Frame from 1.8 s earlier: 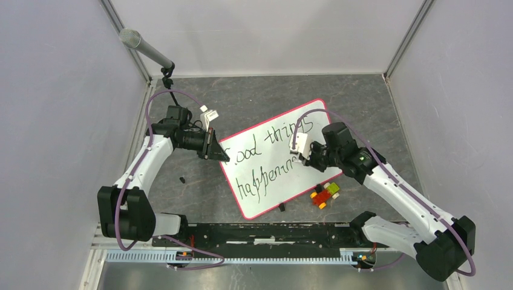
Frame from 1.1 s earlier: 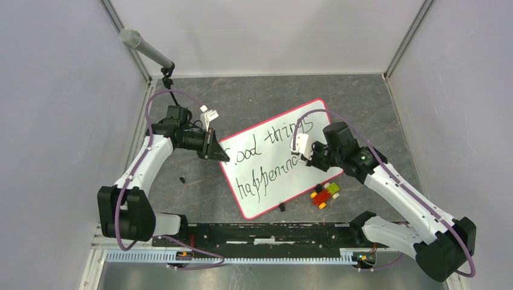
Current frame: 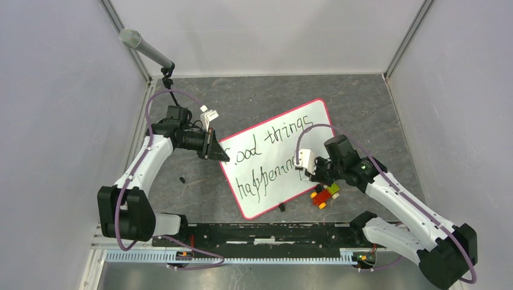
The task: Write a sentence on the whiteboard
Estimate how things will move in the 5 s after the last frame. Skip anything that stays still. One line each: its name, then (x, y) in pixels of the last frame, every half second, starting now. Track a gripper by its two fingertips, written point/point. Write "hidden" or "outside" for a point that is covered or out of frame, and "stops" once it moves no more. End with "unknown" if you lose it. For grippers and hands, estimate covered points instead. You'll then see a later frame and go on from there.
white marker pen: (313, 175) (304, 172) (298, 161) (297, 162) (297, 162) (293, 148) (314, 167) (317, 170) (317, 165) (310, 159) (302, 157)
robot's left gripper: (229, 159)/(229, 159) (229, 159)/(229, 159) (229, 159)/(229, 159) (229, 159)/(229, 159) (229, 159)/(229, 159) (223, 155)/(230, 159) (221, 153)/(228, 156) (221, 154)/(228, 158) (216, 149)/(226, 155) (180, 154)/(193, 158) (163, 172)/(175, 180)
robot's right gripper: (310, 178)/(310, 177) (301, 173)/(301, 172) (293, 158)/(293, 157) (293, 161)/(293, 160) (293, 161)/(293, 160) (290, 146)/(290, 145) (314, 168)/(315, 167) (318, 169)/(318, 168) (314, 163)/(315, 162) (303, 156)/(304, 155) (297, 156)/(298, 155)

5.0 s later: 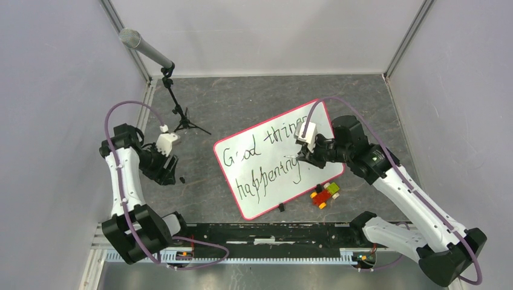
white marker pen: (301, 157) (301, 156) (301, 155) (298, 150) (291, 147) (278, 148) (273, 147) (272, 145) (270, 144) (268, 142) (266, 140)
black marker cap: (182, 179) hidden hidden hidden (204, 141) (228, 142) (238, 142) (237, 142) (239, 143) (242, 143) (245, 141)
robot's left gripper: (163, 173)/(175, 181) (174, 173)/(182, 184) (180, 178)/(184, 184) (185, 166)/(186, 166) (203, 141)/(203, 141) (239, 147)/(239, 147) (237, 144)/(237, 145) (238, 143)/(238, 144) (241, 144)/(241, 144) stops
robot's right gripper: (297, 156)/(298, 155) (298, 154)/(298, 153) (298, 153)/(299, 152) (296, 149)/(297, 148) (290, 146)/(290, 145) (275, 147)/(275, 146) (273, 145)/(273, 144) (271, 139)/(270, 139) (269, 137)/(269, 137) stops

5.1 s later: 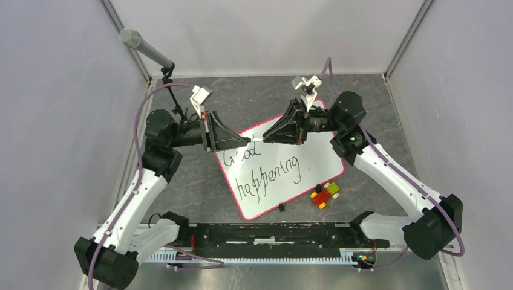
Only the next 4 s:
white marker pen: (265, 139) (266, 140) (266, 142) (253, 139) (218, 132) (188, 148) (185, 161) (196, 163) (196, 163)
black marker cap: (247, 140) (249, 141) (250, 142) (238, 141) (206, 137) (184, 150) (183, 163) (190, 174) (191, 175)
robot's left gripper: (247, 142)/(247, 142) (252, 144)/(252, 144) (253, 145)/(253, 145) (247, 147)/(247, 147) (206, 137)/(206, 137) (182, 155)/(183, 155) (183, 163)/(185, 163) (182, 170)/(187, 172) (158, 144)/(176, 148)
robot's right gripper: (263, 137)/(263, 136) (262, 139)/(262, 138) (261, 139)/(261, 138) (263, 142)/(262, 133) (282, 131)/(287, 113) (295, 130)/(302, 111) (298, 136)/(307, 118) (300, 139)/(310, 121) (327, 129)/(341, 113)

